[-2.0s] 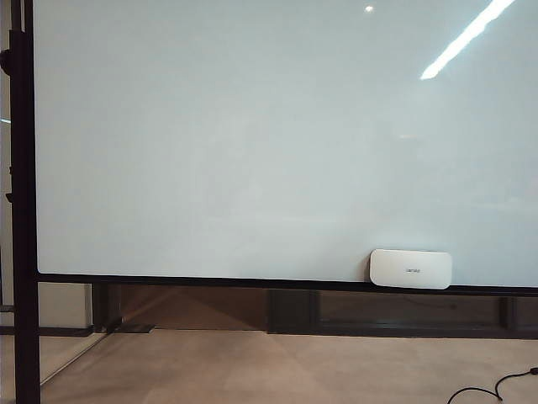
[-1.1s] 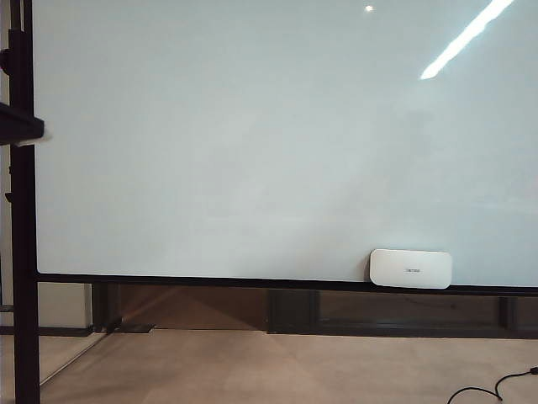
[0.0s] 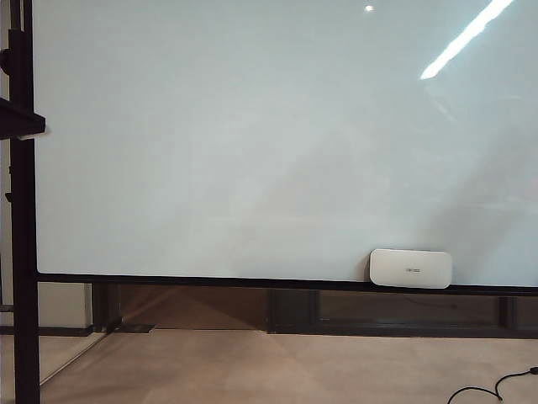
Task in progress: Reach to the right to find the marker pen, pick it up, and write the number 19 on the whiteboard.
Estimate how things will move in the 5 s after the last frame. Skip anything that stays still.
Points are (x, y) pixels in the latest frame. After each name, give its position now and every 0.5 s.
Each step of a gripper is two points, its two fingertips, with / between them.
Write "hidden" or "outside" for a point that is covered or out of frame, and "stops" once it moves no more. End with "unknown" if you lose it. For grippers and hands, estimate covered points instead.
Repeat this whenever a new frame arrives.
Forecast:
left gripper: (45, 120)/(45, 130) (45, 137)/(44, 147) (52, 169)/(51, 178) (62, 204)/(60, 212) (66, 215)/(65, 223) (65, 217)/(63, 226) (64, 219)/(62, 228) (64, 219)/(62, 228) (61, 222)/(59, 231) stops

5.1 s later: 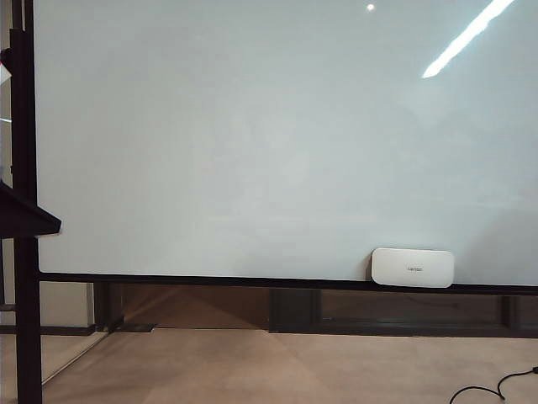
left gripper: (61, 222)/(59, 231) (61, 222)/(59, 231) (60, 226)/(57, 236) (58, 230)/(57, 240) (57, 234)/(55, 244) (71, 221)/(68, 230) (99, 146)/(98, 154) (115, 73)/(114, 81) outside outside outside

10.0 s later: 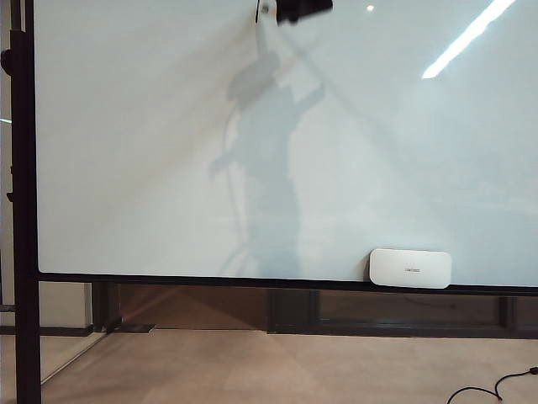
marker pen: (274, 12) hidden hidden hidden hidden hidden hidden hidden hidden (319, 3) hidden
right gripper: (278, 23)/(284, 13) outside outside outside outside outside outside outside outside (322, 16)/(326, 5) outside

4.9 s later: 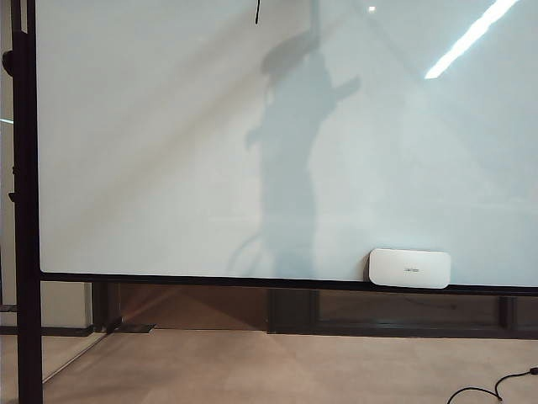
marker pen: hidden hidden hidden hidden hidden (334, 25) (332, 38) (318, 47) (309, 50) hidden hidden
right gripper: outside outside outside outside outside (337, 42)/(341, 29) (334, 56)/(338, 43) (321, 65)/(325, 52) (312, 69)/(316, 56) outside outside

